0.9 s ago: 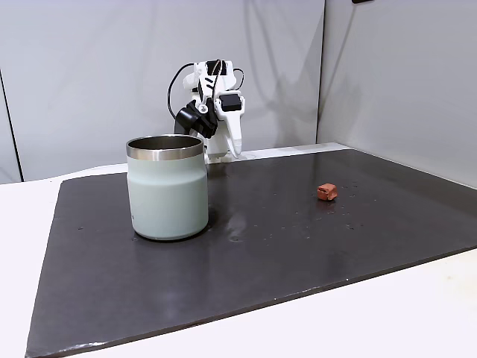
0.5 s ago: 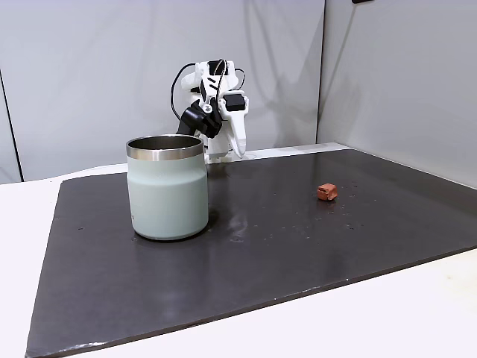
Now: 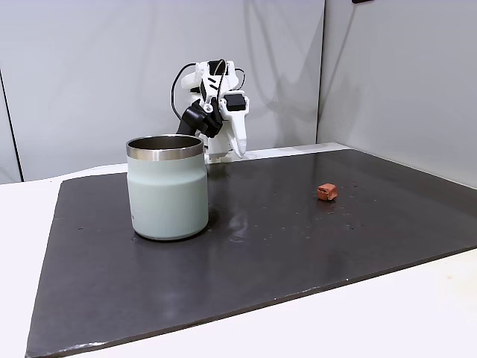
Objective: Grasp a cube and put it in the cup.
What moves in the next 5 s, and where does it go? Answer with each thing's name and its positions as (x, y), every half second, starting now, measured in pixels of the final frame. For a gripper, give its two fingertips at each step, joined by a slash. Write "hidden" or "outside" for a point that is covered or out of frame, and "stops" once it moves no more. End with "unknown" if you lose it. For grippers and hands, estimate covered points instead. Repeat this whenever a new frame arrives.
white robot gripper: (243, 156)/(241, 156) (262, 141)/(259, 142) (281, 127)/(277, 129) (300, 113)/(295, 116) (307, 126)/(303, 128) (316, 143)/(310, 145) (324, 160)/(317, 161) (337, 172)/(314, 169) (340, 189)/(312, 181) (335, 200)/(311, 190) (329, 200)/(313, 191)

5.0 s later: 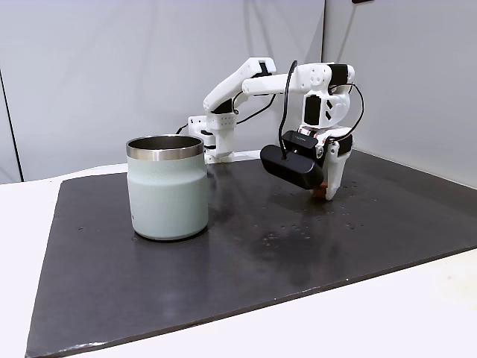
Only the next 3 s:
small red-brown cube: (323, 191) (325, 152) (297, 111) (236, 85) hidden hidden hidden
white robot gripper: (329, 200)/(313, 191) (332, 159)/(316, 156) (300, 115)/(286, 115) (233, 88)/(229, 91) (203, 96)/(202, 96) (184, 111)/(185, 109) (165, 127)/(167, 121)

